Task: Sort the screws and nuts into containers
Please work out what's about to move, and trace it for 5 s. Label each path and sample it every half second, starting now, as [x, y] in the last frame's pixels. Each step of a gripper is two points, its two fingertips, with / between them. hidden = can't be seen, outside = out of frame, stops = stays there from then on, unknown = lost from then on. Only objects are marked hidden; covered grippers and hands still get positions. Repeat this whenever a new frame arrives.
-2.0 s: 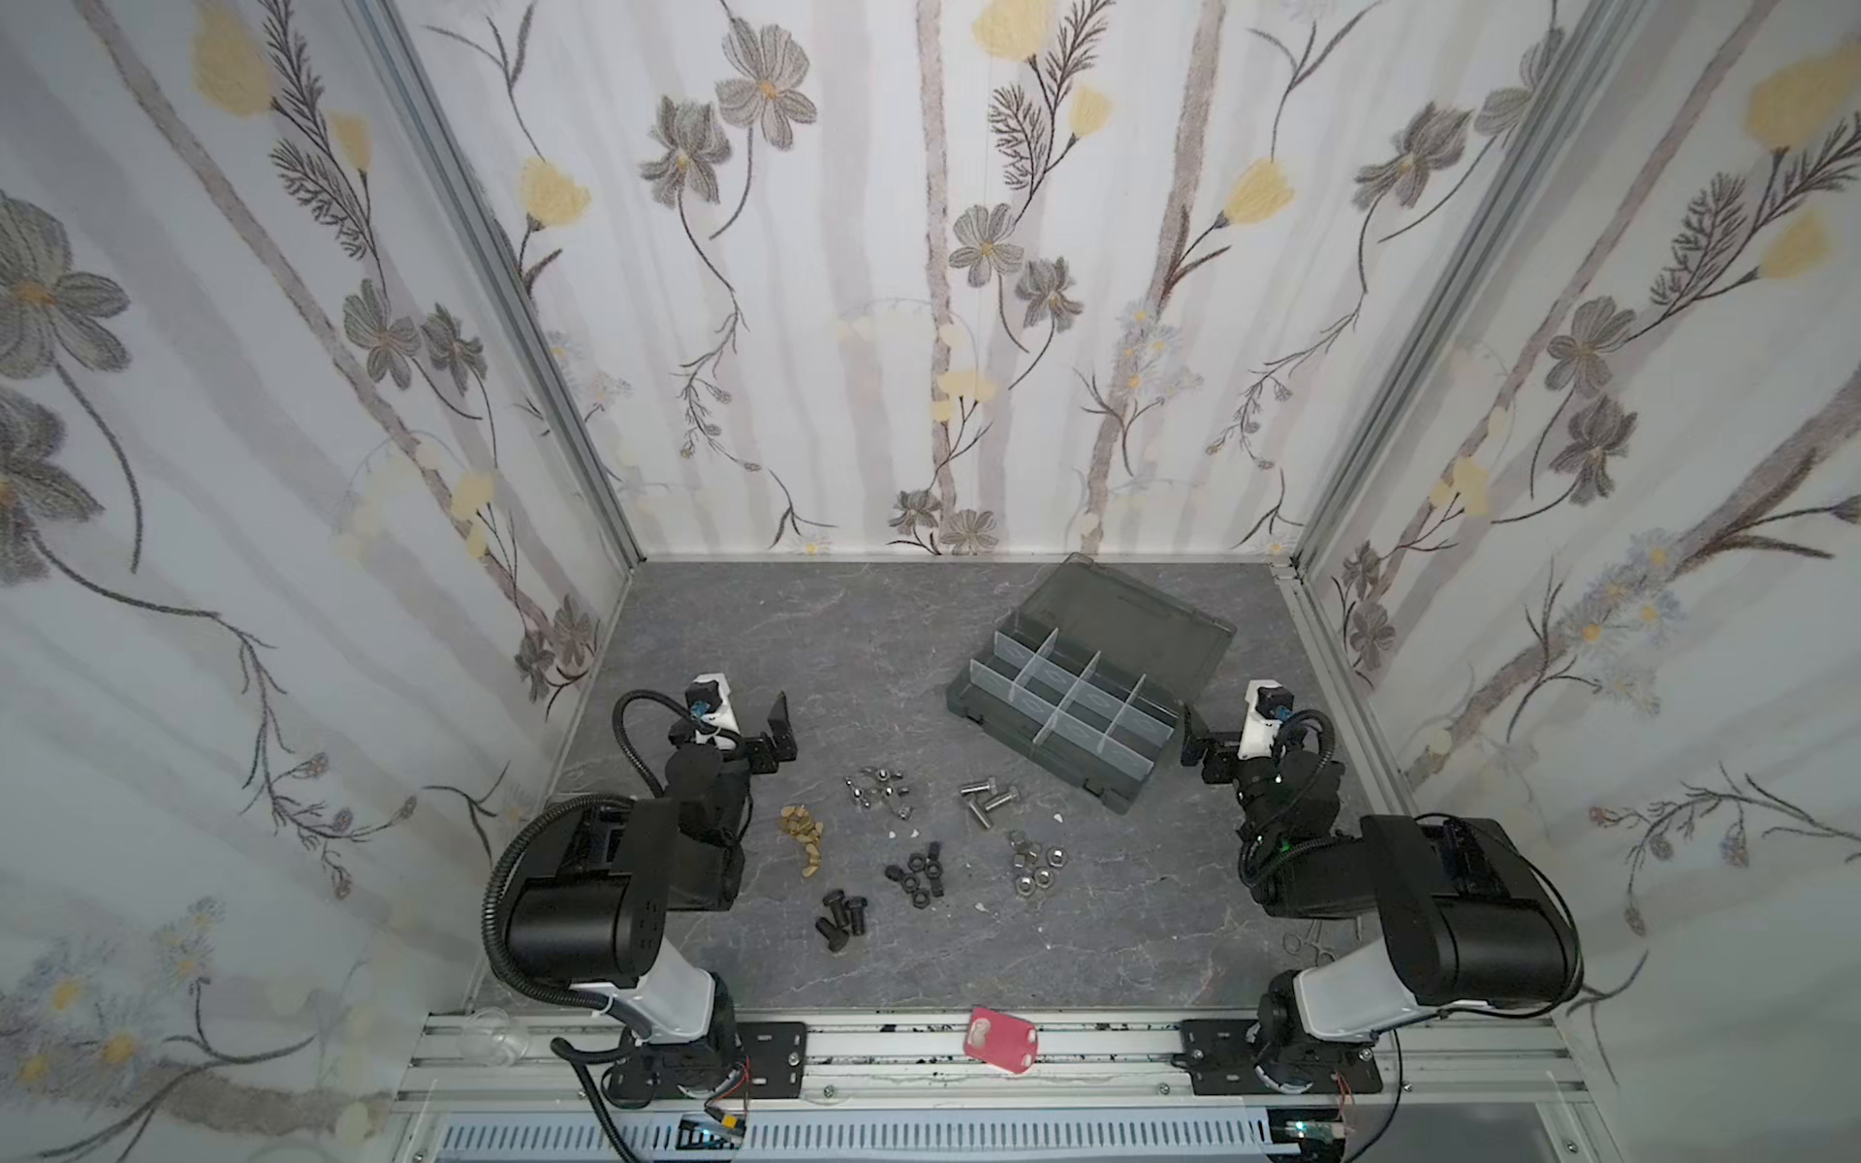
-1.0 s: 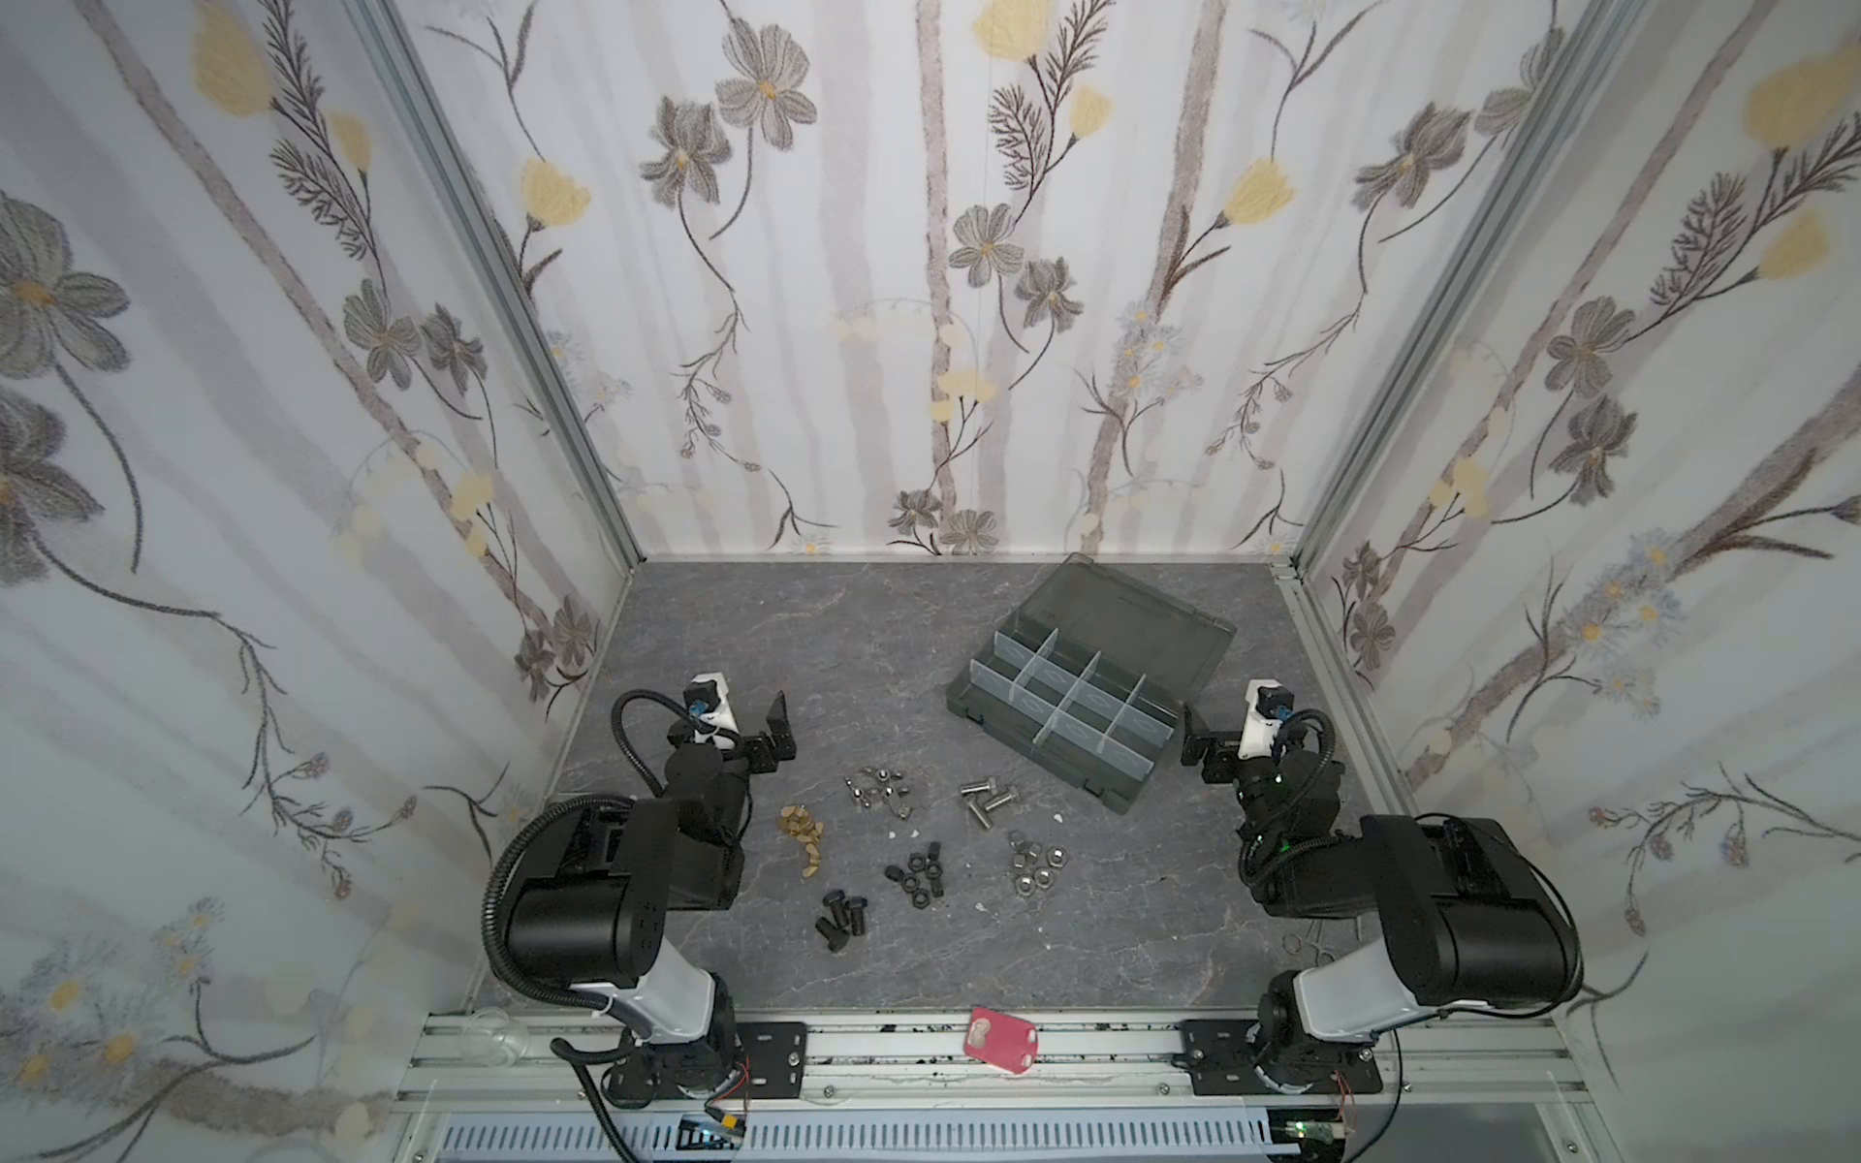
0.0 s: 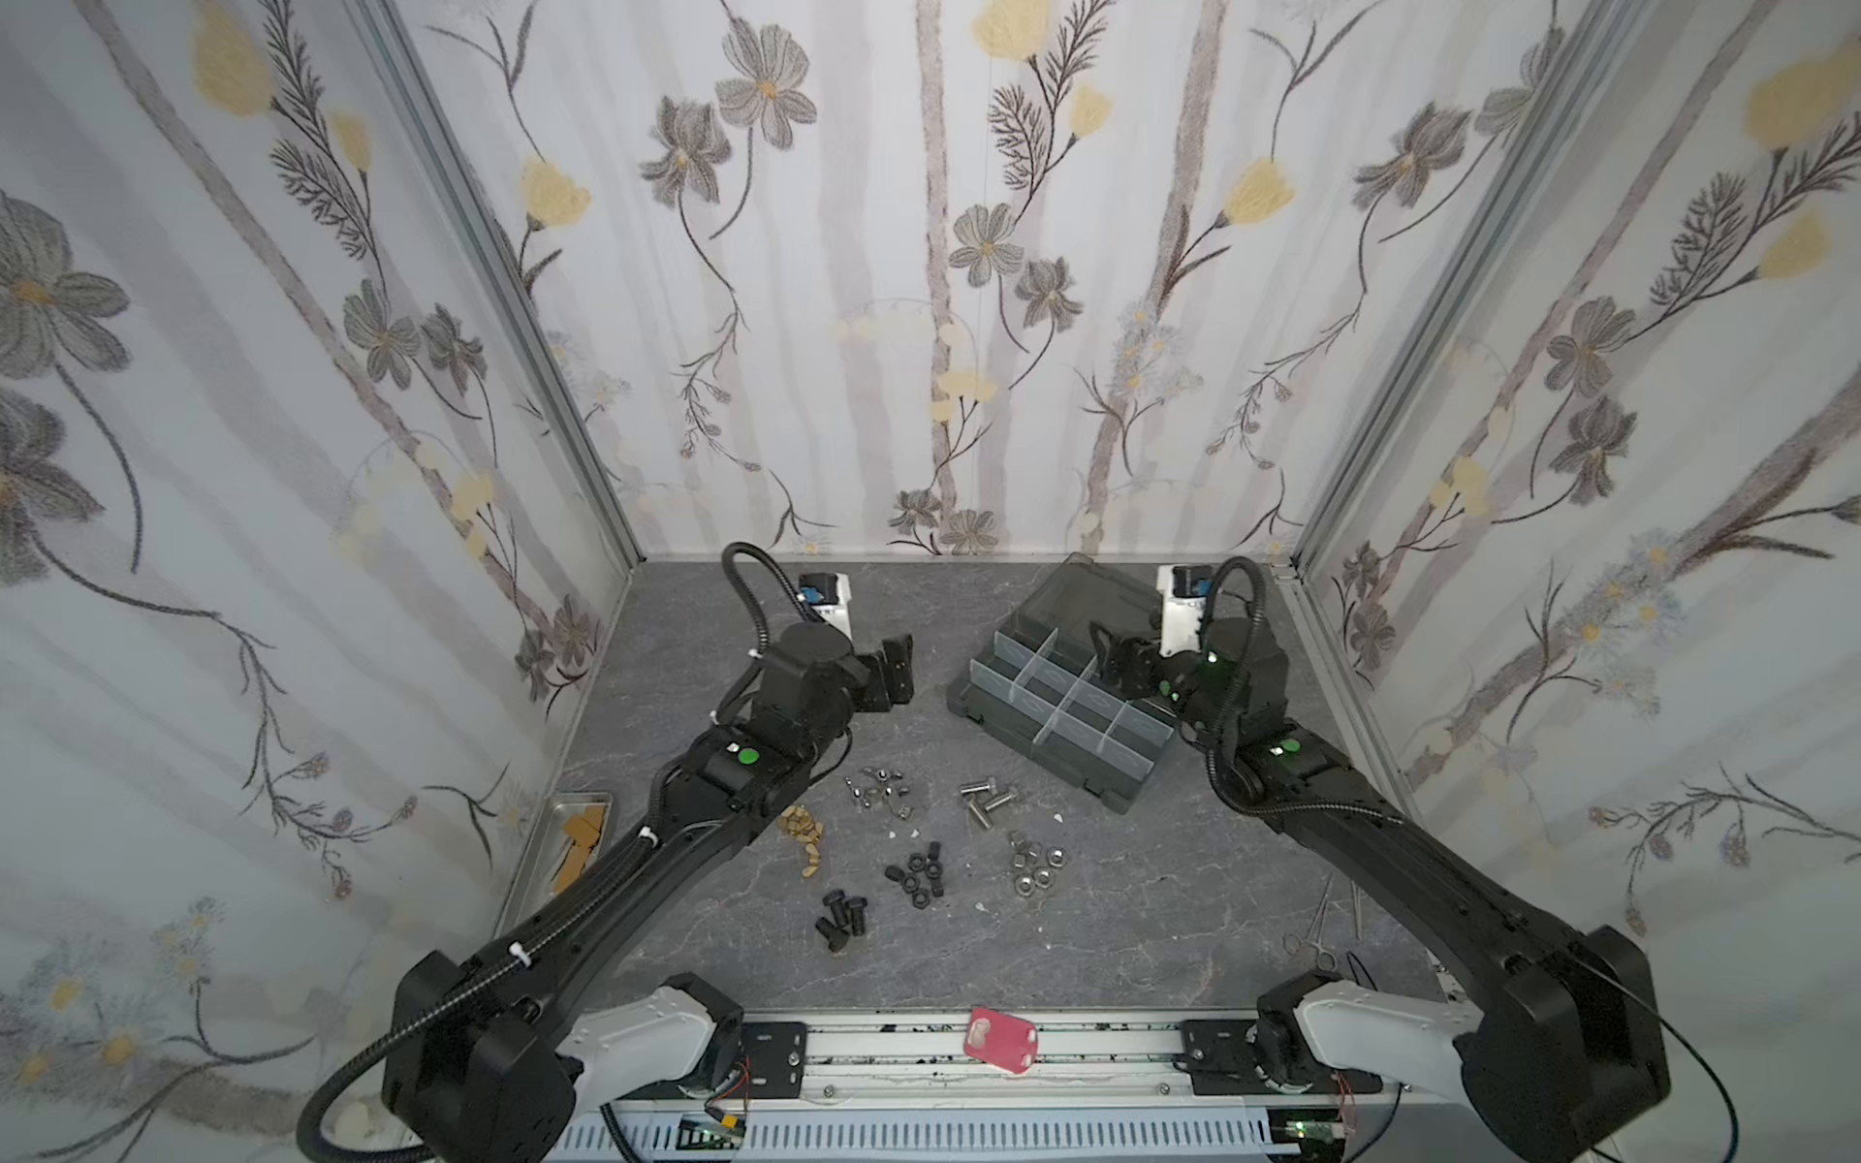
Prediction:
left gripper: [910, 637]/[852, 637] [951, 699]/[909, 692] [993, 760]/[966, 748] [1008, 786]/[988, 772] [1006, 788]/[986, 776] [996, 791]/[976, 777] [990, 793]/[972, 779] [982, 795]/[967, 782] [977, 795]/[965, 785] [979, 774]/[968, 765] [985, 725]/[974, 716]
right gripper: [1093, 622]/[1152, 625] [1090, 665]/[1141, 668] [1086, 707]/[1130, 710] [1085, 723]/[1125, 726] [1085, 721]/[1125, 724] [1082, 717]/[1123, 720] [1084, 713]/[1125, 716] [1081, 709]/[1121, 712] [1079, 708]/[1120, 711] [1081, 702]/[1122, 706] [1085, 692]/[1128, 697]

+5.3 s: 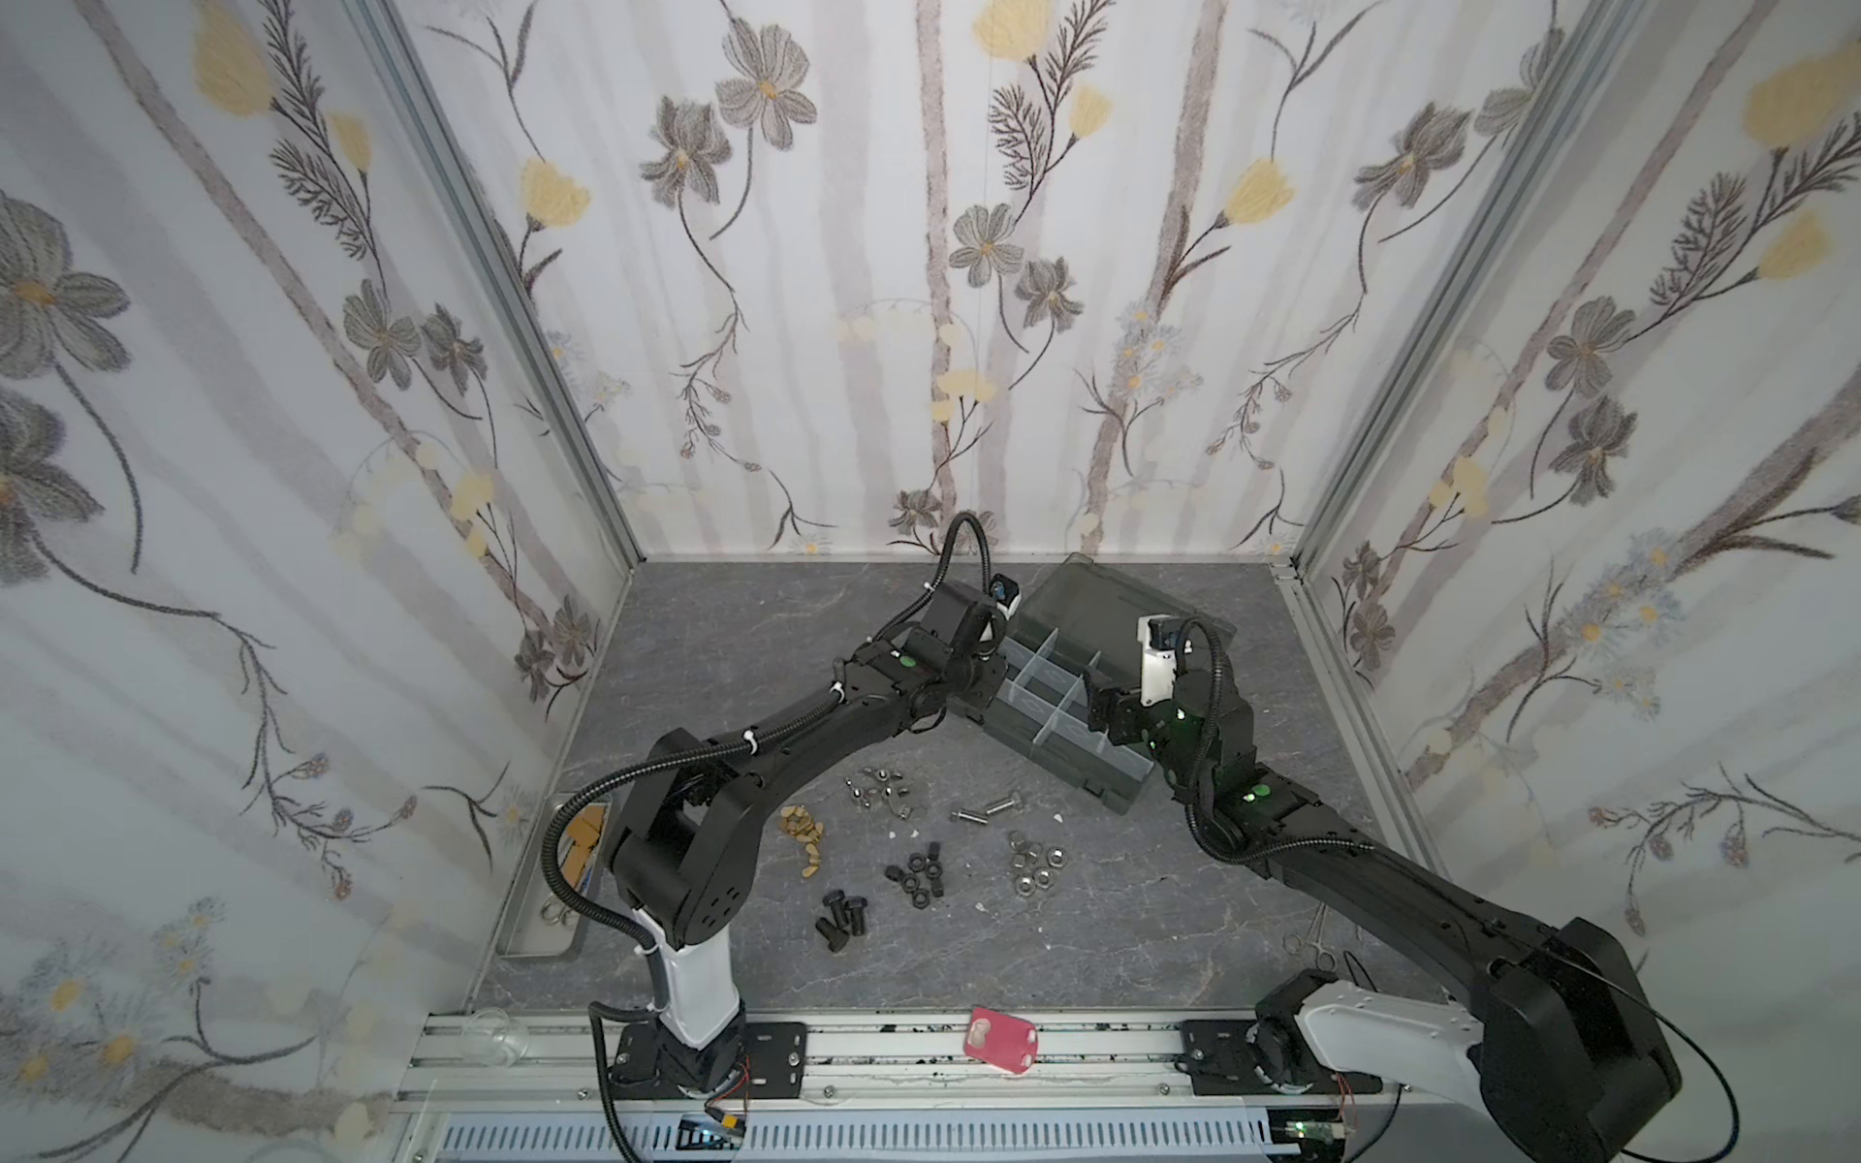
left gripper: [989, 695]/[977, 686] [988, 696]/[975, 686] [987, 697]/[973, 686] [986, 698]/[971, 686] [893, 730]/[855, 744] [884, 756]/[846, 770] [893, 759]/[855, 770] [904, 774]/[865, 788] [916, 790]/[874, 805] [928, 805]/[884, 823] [922, 814]/[881, 826]
right gripper: [1088, 686]/[1131, 692] [1082, 685]/[1125, 693] [1076, 684]/[1119, 694] [1070, 683]/[1114, 695] [971, 817]/[1003, 840] [948, 814]/[974, 834] [951, 814]/[971, 832] [954, 810]/[973, 826] [957, 806]/[975, 820] [960, 802]/[977, 814] [965, 817]/[977, 826]

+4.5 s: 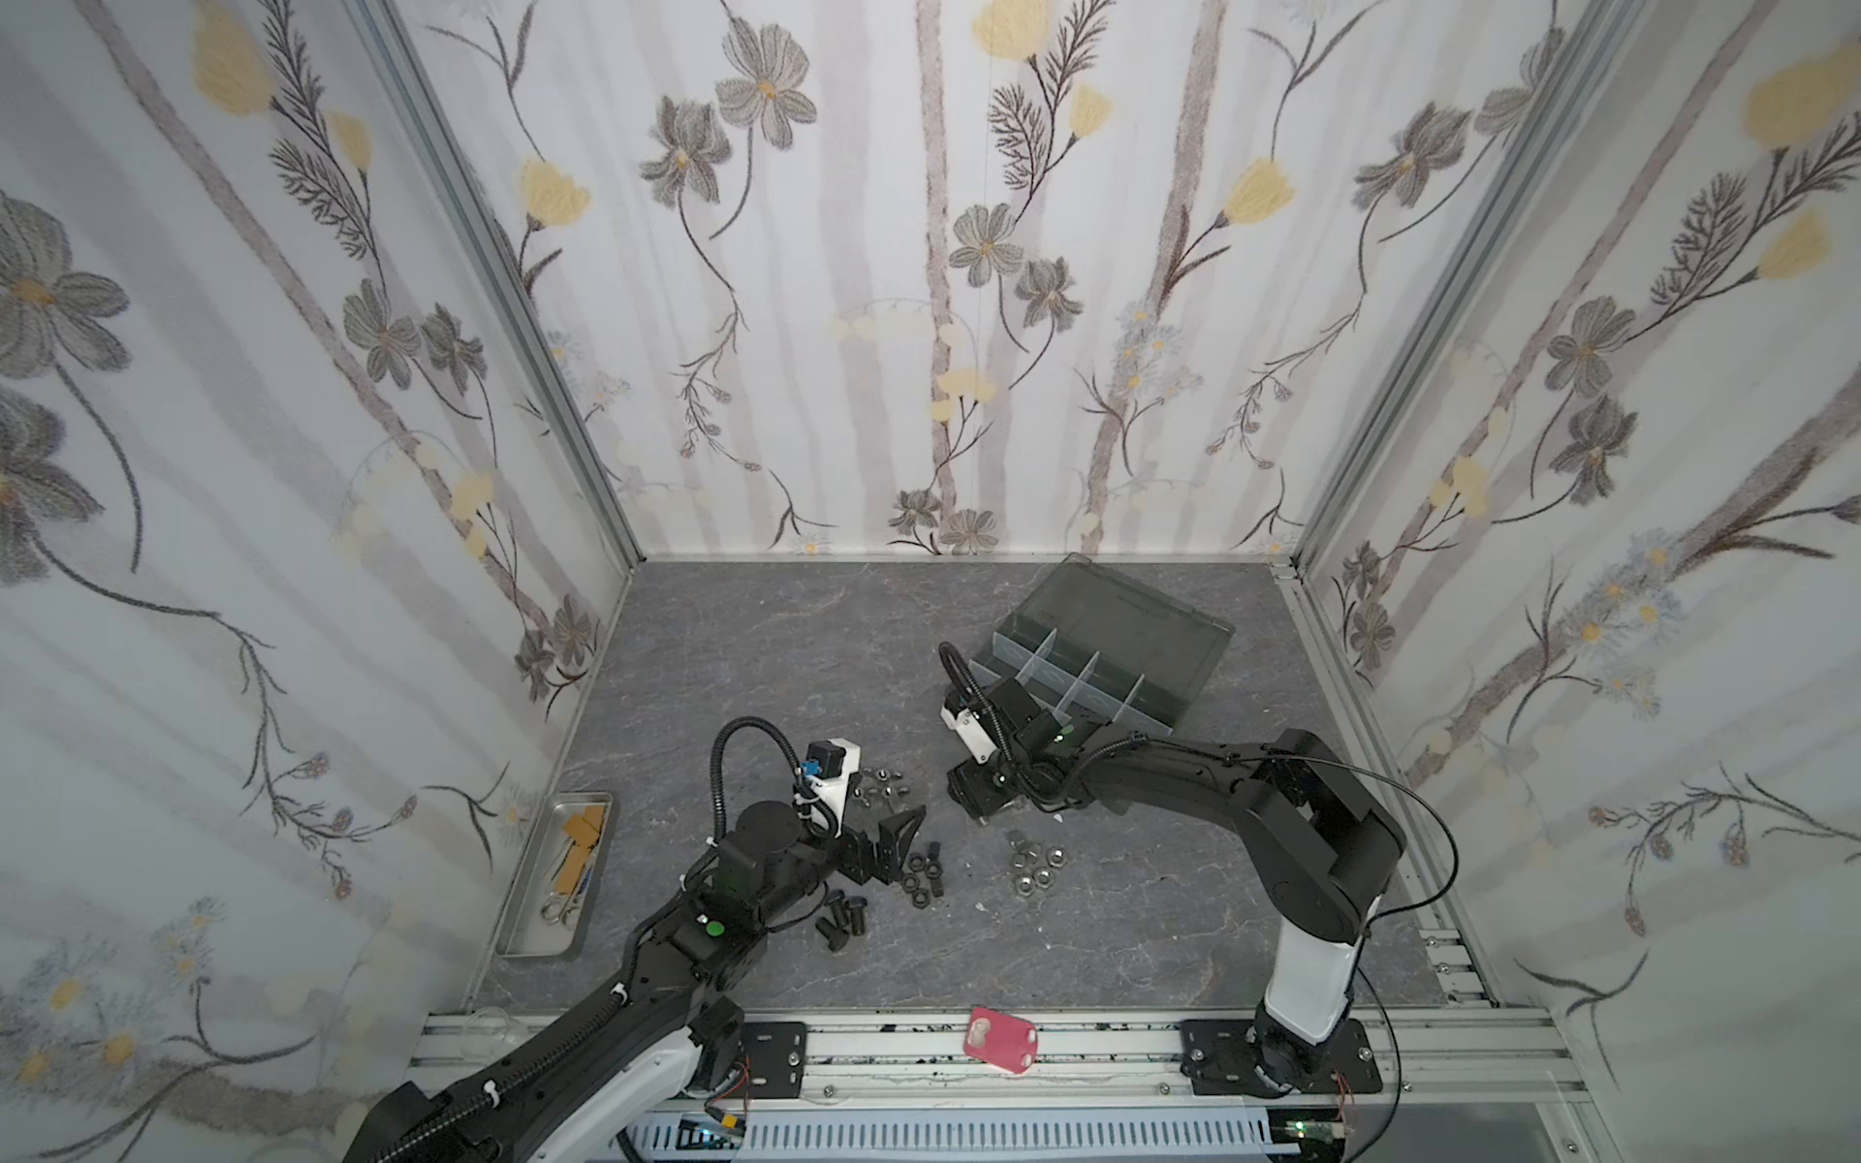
right gripper: [960, 802]/[977, 814] [965, 817]/[977, 826] [951, 765]/[963, 770] [965, 692]/[977, 698] [969, 741]/[985, 749] [972, 790]/[993, 801] [977, 820]/[997, 830] [984, 820]/[997, 827] [971, 788]/[983, 794] [963, 704]/[974, 709] [963, 695]/[974, 701]

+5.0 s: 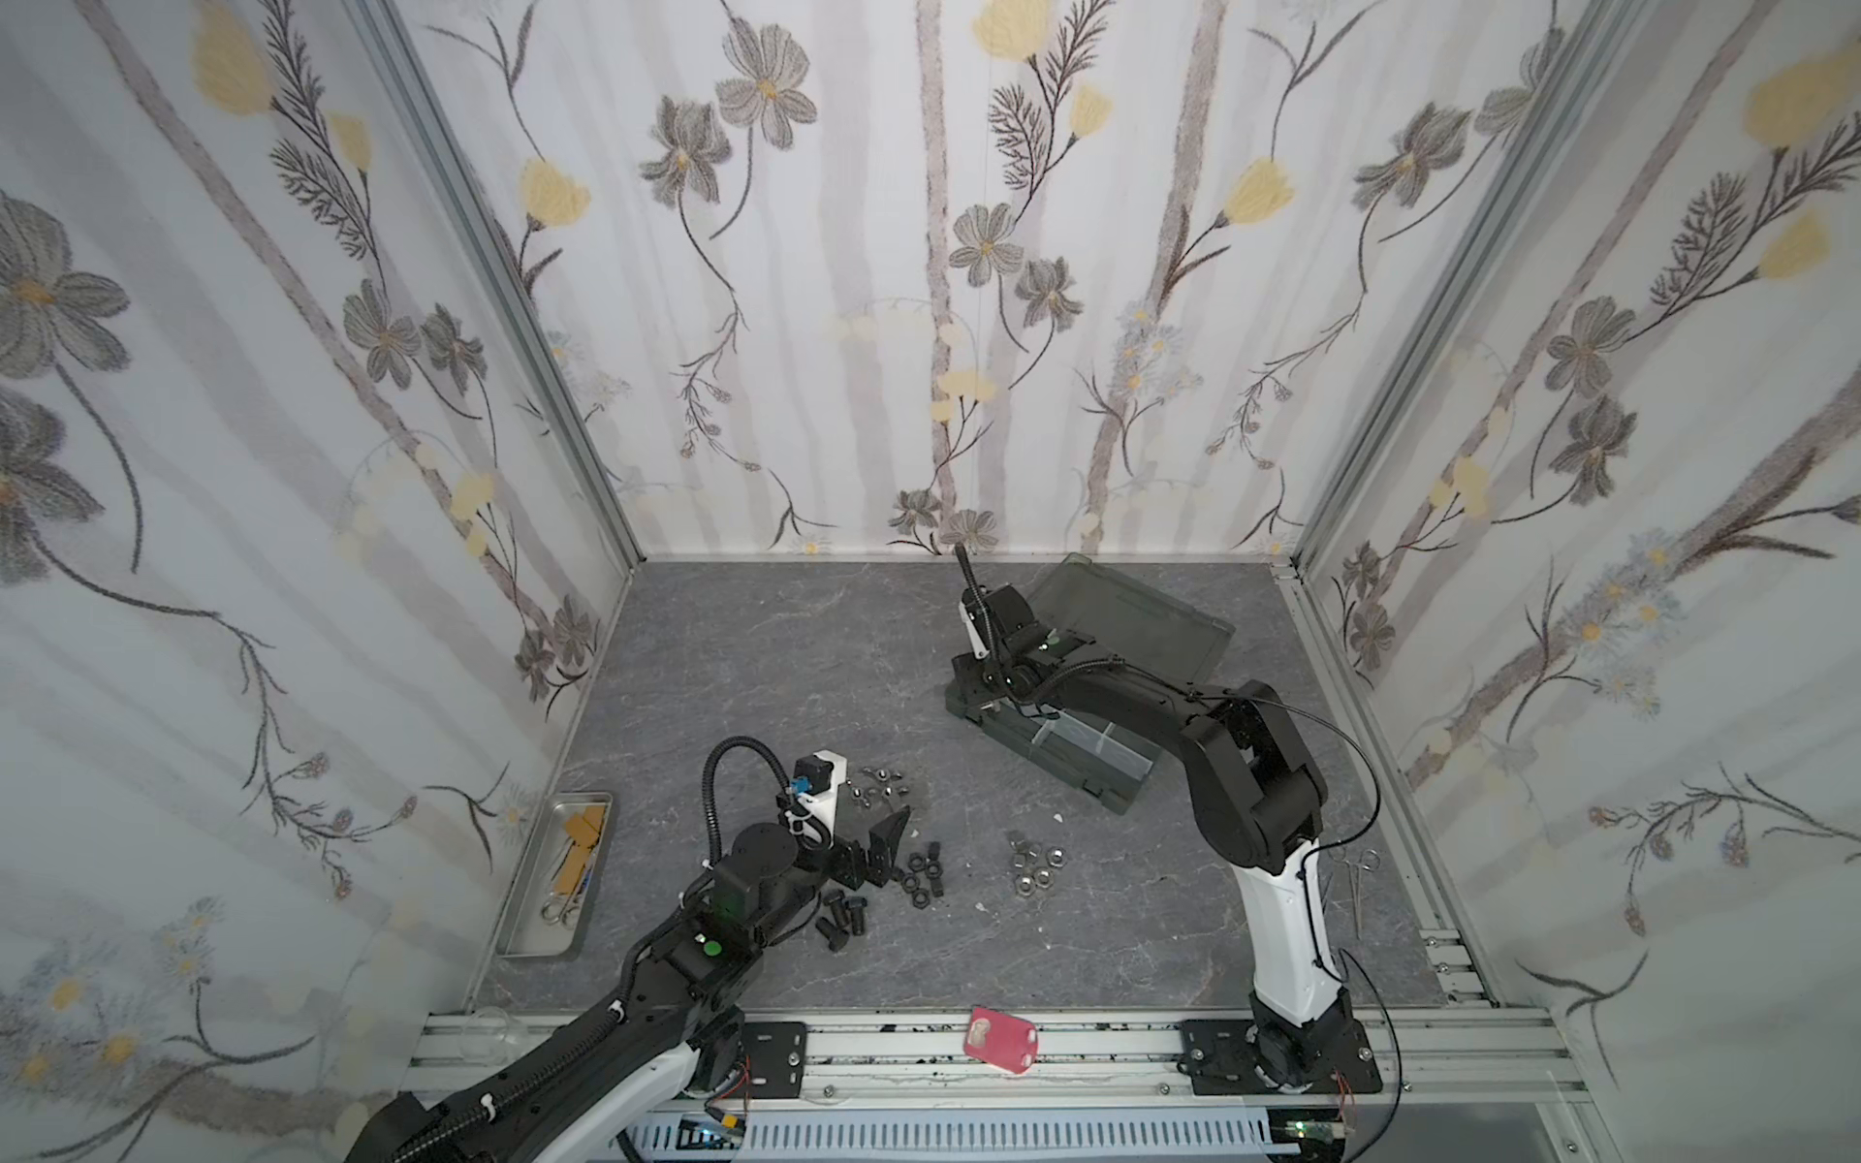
left gripper: [910, 808]/[872, 820] [913, 805]/[875, 817] [957, 820]/[913, 829] [971, 827]/[926, 836] [968, 825]/[925, 834] [974, 807]/[928, 823] [981, 788]/[933, 810] [974, 776]/[926, 799] [960, 766]/[915, 790] stops
right gripper: [963, 695]/[974, 701] [957, 692]/[977, 707] [990, 796]/[1012, 810] [1010, 844]/[1028, 855] [1013, 842]/[1028, 851] [1024, 785]/[1037, 792] [1076, 746]/[1088, 752] [1070, 716]/[1081, 722] [1062, 695]/[1074, 701] [1102, 704]/[1114, 709] [1146, 736]/[1157, 741]

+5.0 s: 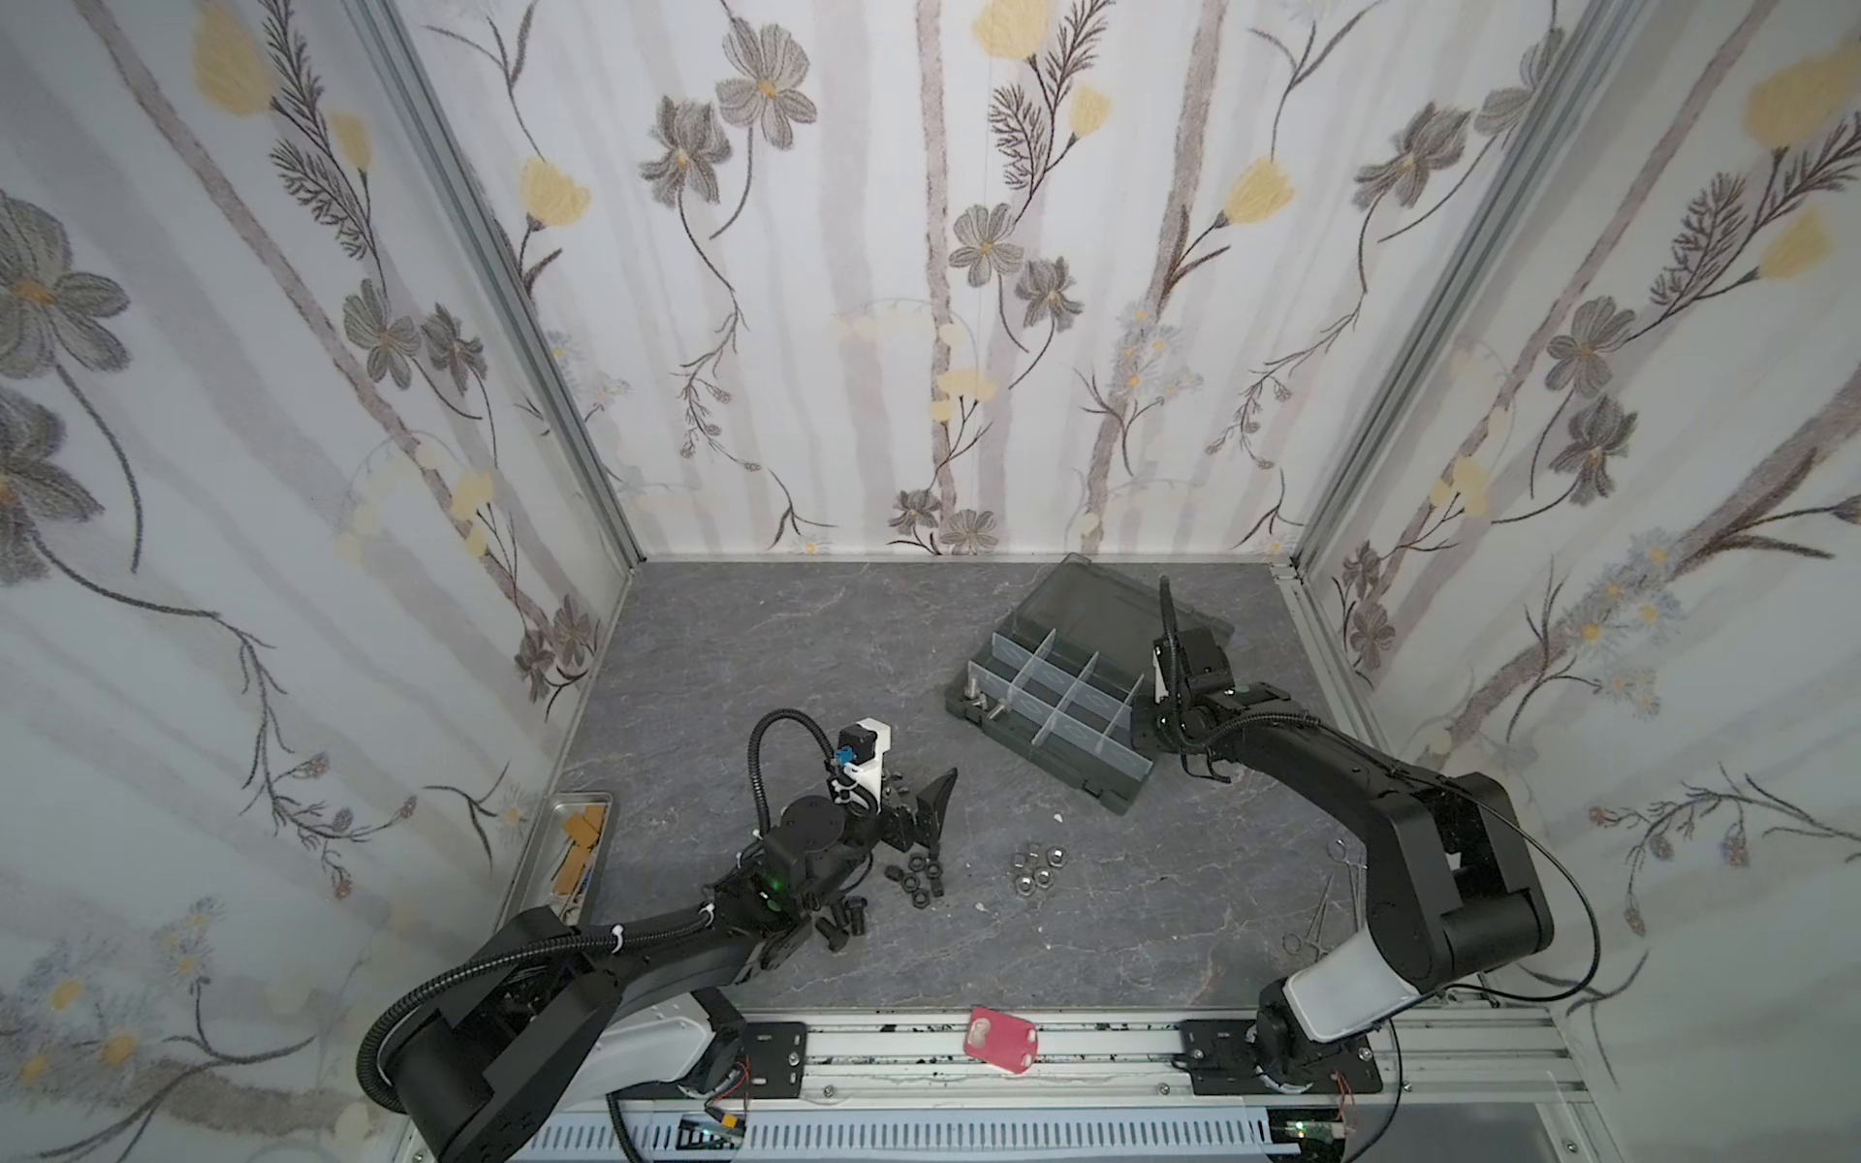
left gripper: [957, 770]/[913, 791] [957, 770]/[913, 791] [940, 785]/[899, 801] [933, 800]/[895, 814] [935, 805]/[896, 820] [936, 802]/[896, 817] [944, 783]/[901, 803] [945, 793]/[904, 811] [945, 796]/[904, 814] [956, 790]/[912, 808] [969, 781]/[923, 801]
right gripper: [1146, 736]/[1157, 741] [1137, 739]/[1157, 747] [1062, 807]/[1083, 820] [1027, 845]/[1046, 858] [1025, 854]/[1041, 864] [1021, 843]/[1035, 852] [1026, 783]/[1041, 792] [1027, 853]/[1044, 861] [1027, 860]/[1042, 869] [1071, 811]/[1084, 818] [1126, 748]/[1138, 754]

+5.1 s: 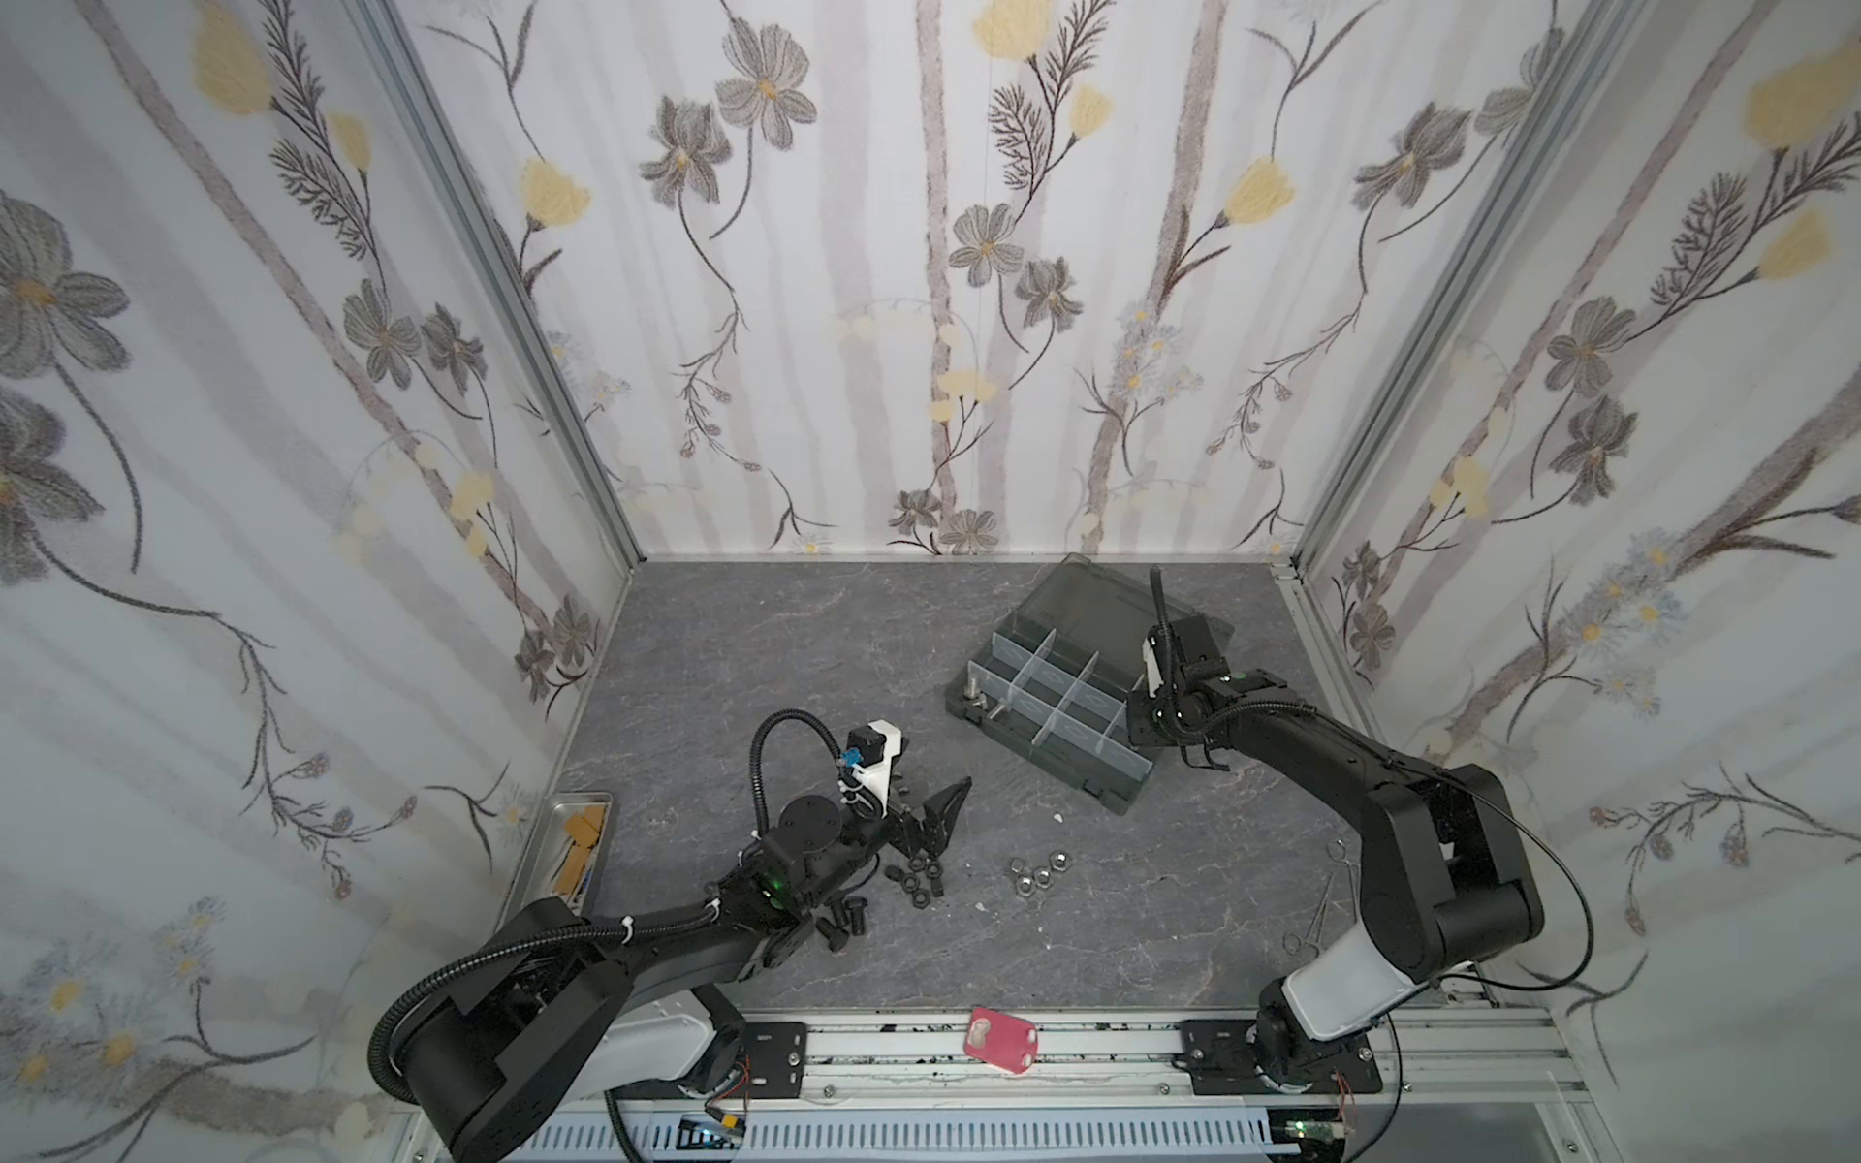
left gripper: [971, 779]/[925, 800] [974, 776]/[925, 800] [945, 794]/[901, 811] [939, 805]/[898, 820] [939, 808]/[898, 823] [942, 806]/[901, 820] [942, 805]/[901, 820] [946, 801]/[903, 816] [953, 795]/[909, 812] stops
right gripper: [1137, 736]/[1149, 741] [1134, 736]/[1154, 744] [1029, 832]/[1056, 849] [997, 881]/[1024, 898] [995, 876]/[1021, 893] [1011, 881]/[1034, 895] [1009, 876]/[1030, 887] [1022, 865]/[1039, 876] [1071, 799]/[1085, 807] [1120, 733]/[1131, 739] [1125, 739]/[1140, 744]

